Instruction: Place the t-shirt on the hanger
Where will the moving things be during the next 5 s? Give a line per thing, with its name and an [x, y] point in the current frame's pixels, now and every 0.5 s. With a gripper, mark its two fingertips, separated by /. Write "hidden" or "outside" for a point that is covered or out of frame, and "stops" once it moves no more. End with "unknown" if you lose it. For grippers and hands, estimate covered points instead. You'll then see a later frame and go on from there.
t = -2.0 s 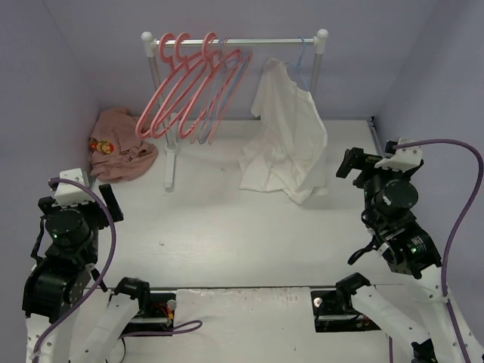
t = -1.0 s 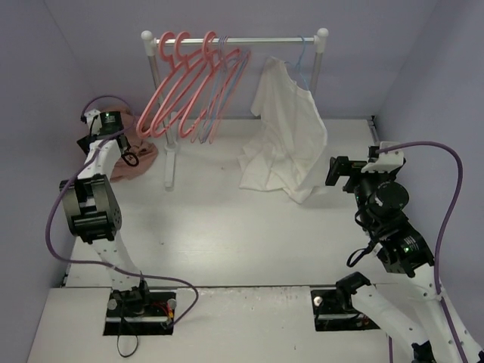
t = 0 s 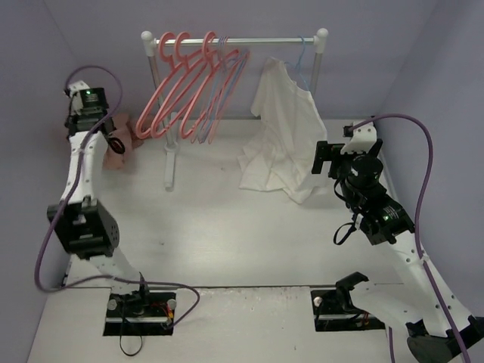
pink t-shirt: [112, 139] [147, 174] [224, 204] [218, 211] [213, 219] [213, 219] [213, 219] [215, 215] [223, 196] [223, 185] [224, 194]
robot's left gripper: [98, 135]/[98, 135] [136, 122]/[136, 122] [210, 133]/[210, 133] [172, 207]/[194, 208] [176, 240]/[195, 236] [189, 257]/[206, 251] [188, 261]/[205, 254] [193, 263]/[201, 260] [198, 226]/[198, 226] [153, 103]/[153, 103] [151, 83]/[151, 83]
robot's right gripper: [318, 151]/[351, 150] [310, 146]/[342, 142] [307, 144]/[335, 139] [282, 168]/[299, 162] [237, 220]/[246, 212] [236, 244]/[248, 233] [231, 239]/[241, 231] [234, 234]/[235, 233] [244, 202]/[244, 202] [279, 95]/[279, 95] [263, 67]/[264, 67]

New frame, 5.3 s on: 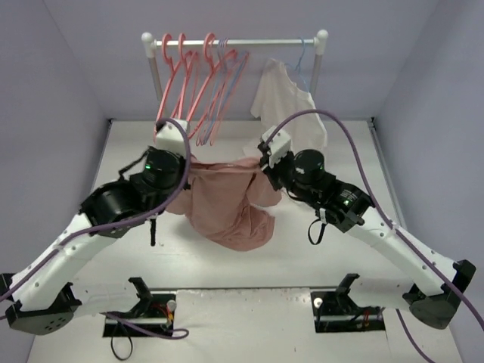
pink t-shirt: [225, 200] [227, 217] [229, 220] stops
thin pink wire hanger: [229, 89] [229, 89] [229, 89] [229, 89] [230, 90] [237, 91] [251, 96] [263, 100] [258, 99] [275, 116] [293, 117]
robot's left gripper: [185, 162]/[185, 162] [196, 227]/[196, 227] [205, 203]/[219, 202] [175, 205]/[195, 202] [170, 211]/[190, 209] [172, 213]/[192, 211] [173, 213]/[193, 211] [176, 213]/[197, 212] [178, 212]/[198, 211] [192, 217]/[211, 217] [217, 244]/[223, 245]
robot's right gripper: [261, 162]/[261, 162] [266, 219]/[269, 218] [246, 167]/[262, 160] [220, 114]/[229, 112] [217, 116]/[223, 115] [232, 118]/[232, 118] [258, 116]/[258, 116] [263, 133]/[263, 133] [265, 127]/[265, 127] [282, 146]/[282, 146] [296, 152]/[296, 152]

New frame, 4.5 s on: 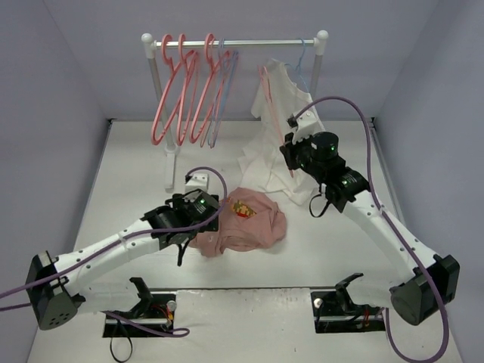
thin pink wire hanger: [276, 117] [293, 117] [294, 123] [295, 125] [290, 131] [269, 144] [266, 149] [266, 151] [262, 154] [257, 159] [256, 160]
robot's left gripper: [192, 217]/[211, 217] [217, 244]/[223, 245] [213, 252]/[224, 253] [211, 246]/[217, 246] [208, 229]/[208, 229] [190, 210]/[192, 210] [186, 227]/[200, 226] [185, 237]/[191, 236] [185, 234]/[185, 234] [179, 213]/[179, 213] [178, 218]/[183, 217]
robot's right gripper: [282, 146]/[282, 146] [296, 152]/[296, 152] [299, 158]/[299, 158] [299, 160]/[299, 160] [297, 165]/[297, 165] [286, 180]/[286, 180] [286, 184]/[286, 184] [286, 186]/[286, 186] [284, 187]/[284, 187] [280, 193]/[280, 193] [280, 194]/[280, 194]

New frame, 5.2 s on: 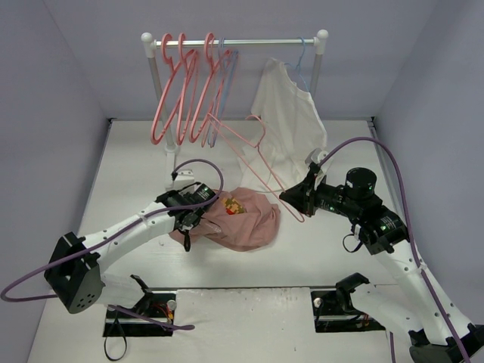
pink t-shirt: [229, 219] [227, 219] [217, 216] [202, 211] [201, 212] [200, 212] [200, 211] [199, 210] [196, 196] [190, 197] [190, 201]
thin pink wire hanger: [256, 160] [250, 168] [239, 180] [216, 207] [213, 206] [211, 200] [211, 200] [204, 198] [207, 179] [204, 183] [206, 186]
robot's left gripper: [176, 216]/[181, 215] [177, 218]/[177, 218] [161, 188]/[161, 188] [144, 172]/[144, 172] [149, 182]/[149, 182] [151, 182]/[151, 182] [151, 174]/[151, 174] [160, 174]/[160, 174] [167, 144]/[167, 144] [177, 146]/[177, 146] [186, 157]/[186, 157]
robot's right gripper: [280, 194]/[280, 194] [277, 198]/[277, 198] [272, 209]/[272, 209] [256, 232]/[256, 232] [254, 229]/[254, 229] [250, 223]/[250, 223] [251, 223]/[251, 223] [244, 223]/[244, 223] [238, 206]/[238, 206] [232, 210]/[232, 210] [240, 198]/[240, 198]

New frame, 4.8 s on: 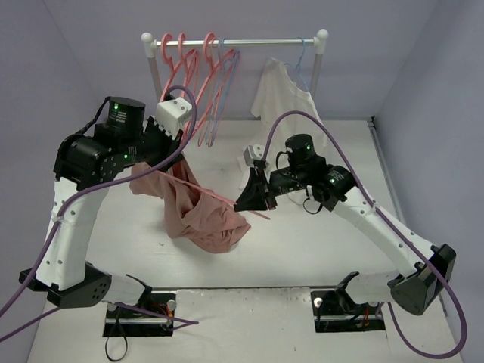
pink t-shirt: [191, 201] [190, 201] [187, 211] [187, 217] [188, 218] [188, 218] [188, 218] [188, 218] [183, 214] [173, 205] [176, 209]
thin pink wire hanger: [203, 190] [211, 181] [211, 176] [205, 183] [206, 186] [214, 180] [217, 179] [217, 179] [211, 177] [193, 174] [188, 173]
robot's left gripper: [183, 157]/[183, 157] [188, 150]/[188, 150] [185, 132]/[189, 135] [140, 130]/[151, 131] [111, 200]/[123, 196] [115, 208]/[125, 202] [118, 212]/[127, 207] [122, 209]/[130, 205] [123, 188]/[123, 188] [128, 154]/[128, 154] [127, 166]/[127, 166]
robot's right gripper: [234, 207]/[234, 207] [249, 192]/[249, 192] [253, 184]/[253, 184] [249, 190]/[249, 190] [240, 200]/[240, 200] [253, 195]/[253, 195] [257, 195]/[257, 195] [257, 196]/[257, 196] [253, 192]/[253, 192] [232, 188]/[232, 188] [230, 180]/[230, 180]

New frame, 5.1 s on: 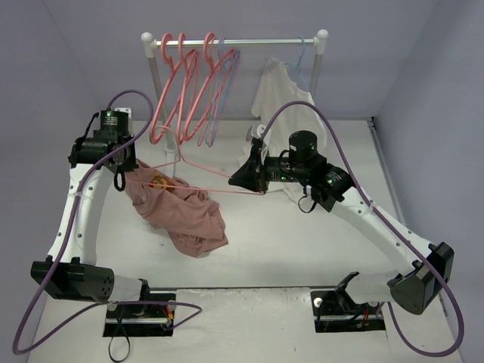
pink t-shirt: [176, 209] [176, 210] [175, 209] [170, 202] [162, 186] [158, 182] [159, 187] [162, 189] [159, 188] [157, 188] [151, 185]
thin pink wire hanger: [188, 172] [189, 174] [185, 171] [180, 158] [172, 140] [169, 136] [173, 138] [174, 141] [171, 139] [168, 141] [166, 143]
robot's left gripper: [126, 166]/[126, 166] [116, 166]/[116, 166] [128, 163]/[128, 163] [135, 143]/[135, 143] [144, 122]/[144, 122] [146, 115]/[146, 115] [158, 123]/[158, 123] [161, 128]/[162, 128] [140, 114]/[156, 117] [127, 126]/[142, 136] [124, 115]/[135, 128]
robot's right gripper: [229, 180]/[229, 180] [231, 183]/[231, 183] [226, 183]/[226, 183] [221, 170]/[221, 170] [214, 150]/[214, 150] [213, 149]/[213, 149] [215, 153]/[215, 153] [215, 157]/[215, 157] [213, 154]/[213, 154] [210, 157]/[210, 157] [209, 160]/[209, 160]

